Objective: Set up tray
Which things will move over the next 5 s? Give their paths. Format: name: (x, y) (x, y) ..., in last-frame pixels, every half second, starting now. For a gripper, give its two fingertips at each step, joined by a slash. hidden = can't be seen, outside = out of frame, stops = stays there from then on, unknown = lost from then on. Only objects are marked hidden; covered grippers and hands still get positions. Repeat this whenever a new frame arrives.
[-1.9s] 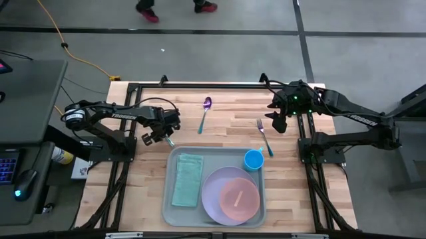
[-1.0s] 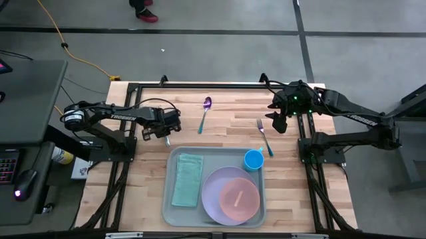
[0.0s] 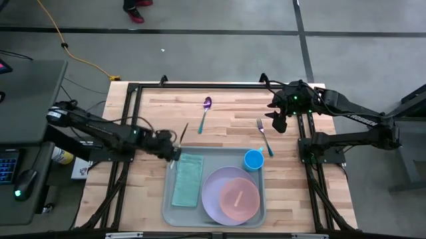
teal-handled knife: (179, 145) (172, 154) (179, 163) (185, 172) (192, 181) (196, 181) stops
robot's left gripper: (176, 155)/(176, 155) (171, 166)/(171, 166) (184, 174)/(184, 174) (185, 176)/(185, 176) (191, 189)/(192, 189) (194, 188)/(194, 188) (195, 187)/(196, 187) (195, 187)/(195, 187) (195, 189)/(195, 189) (191, 187)/(198, 189) (191, 173)/(202, 176)
robot's right gripper: (265, 114)/(267, 107) (265, 113)/(267, 106) (265, 114)/(268, 107) (266, 116)/(268, 110) (268, 121)/(270, 114) (275, 122)/(276, 114) stops

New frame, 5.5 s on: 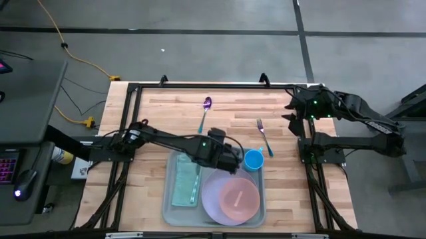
iridescent fork: (265, 137) (265, 137) (265, 137) (265, 137) (265, 137) (265, 137) (265, 137) (267, 135) (266, 130) (267, 129) (255, 144)
robot's left gripper: (216, 142)/(226, 146) (197, 114)/(208, 121) (166, 99)/(174, 110) (159, 105)/(165, 116) (164, 110)/(169, 122) (165, 112)/(168, 123) (164, 112)/(168, 123) (164, 112)/(168, 123) (164, 112)/(168, 123) (164, 112)/(168, 124) (161, 110)/(165, 122)
robot's right gripper: (281, 116)/(284, 109) (277, 126)/(280, 121) (267, 125)/(272, 123) (264, 135)/(270, 133) (259, 139)/(265, 137) (259, 139)/(265, 137) (263, 137)/(264, 137) (265, 135)/(265, 135) (263, 129)/(263, 129) (266, 124)/(266, 124) (261, 147)/(261, 147)

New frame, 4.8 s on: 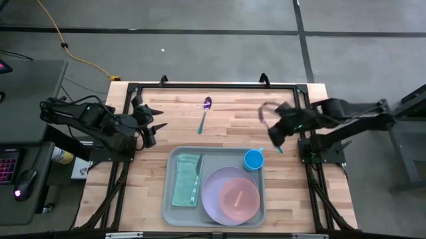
iridescent fork: (269, 130) (235, 165) (206, 171) (184, 165) (178, 165) (184, 170) (186, 179) (188, 180) stops
robot's left gripper: (164, 112)/(167, 124) (156, 106)/(161, 117) (152, 102)/(157, 113) (141, 94)/(146, 105) (129, 88)/(133, 99) (129, 90)/(133, 101) (129, 90)/(133, 101) (129, 91)/(133, 102) (130, 92)/(133, 103) stops
robot's right gripper: (268, 129)/(268, 129) (233, 170)/(233, 170) (207, 177)/(207, 177) (187, 158)/(187, 158) (174, 162)/(174, 162) (185, 167)/(185, 167) (184, 175)/(184, 175) (187, 178)/(187, 178) (188, 178)/(188, 178) (187, 178)/(190, 178) (176, 164)/(179, 164)

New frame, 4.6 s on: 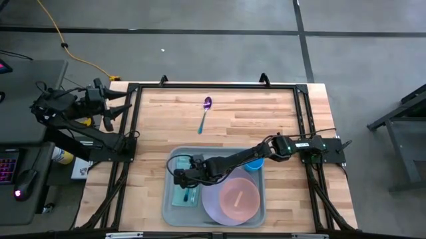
robot's left gripper: (130, 93)/(134, 105) (131, 95)/(134, 107) (132, 96)/(134, 108) (132, 99)/(134, 111) (133, 100)/(134, 112) (133, 101)/(134, 113) stops
robot's right gripper: (186, 177)/(189, 177) (176, 158)/(179, 157) (188, 114)/(191, 114) (191, 102)/(196, 101) (194, 110)/(199, 109) (200, 109)/(205, 108) (201, 108)/(209, 108) (197, 113)/(205, 114) stops

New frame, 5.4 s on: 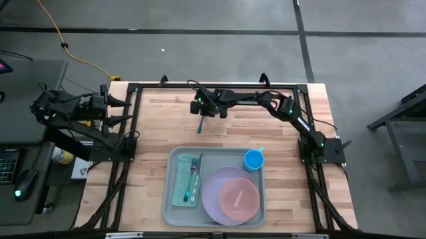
robot's left gripper: (133, 104)/(134, 117) (133, 104)/(134, 116) (133, 104)/(134, 116) (133, 104)/(134, 116) (133, 105)/(134, 117) (133, 103)/(134, 115) (148, 98)/(152, 108) (188, 112)/(195, 117) (190, 110)/(198, 111) (192, 104)/(201, 107) (196, 109)/(205, 110)
robot's right gripper: (201, 116)/(202, 116) (202, 116)/(202, 116) (202, 117)/(202, 117) (199, 114)/(199, 114) (197, 114)/(197, 114) (194, 107)/(194, 107) (251, 86)/(251, 86) (289, 78)/(289, 78) stops

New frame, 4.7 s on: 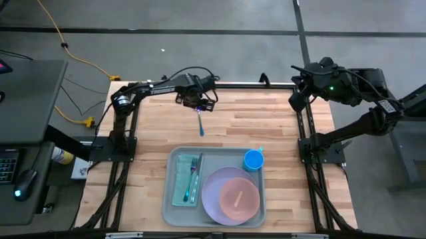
iridescent spoon: (200, 117) (200, 117) (200, 117) (200, 117) (200, 117) (201, 116) (200, 114) (197, 110) (186, 104) (169, 112) (162, 130)
robot's left gripper: (194, 106)/(203, 108) (194, 111)/(202, 111) (196, 118)/(205, 119) (196, 117)/(205, 117) (197, 118)/(206, 117) (201, 116)/(202, 116) (199, 115)/(199, 115) (200, 110)/(200, 110) (192, 100)/(192, 100) (167, 104)/(167, 104) (163, 138)/(163, 138)

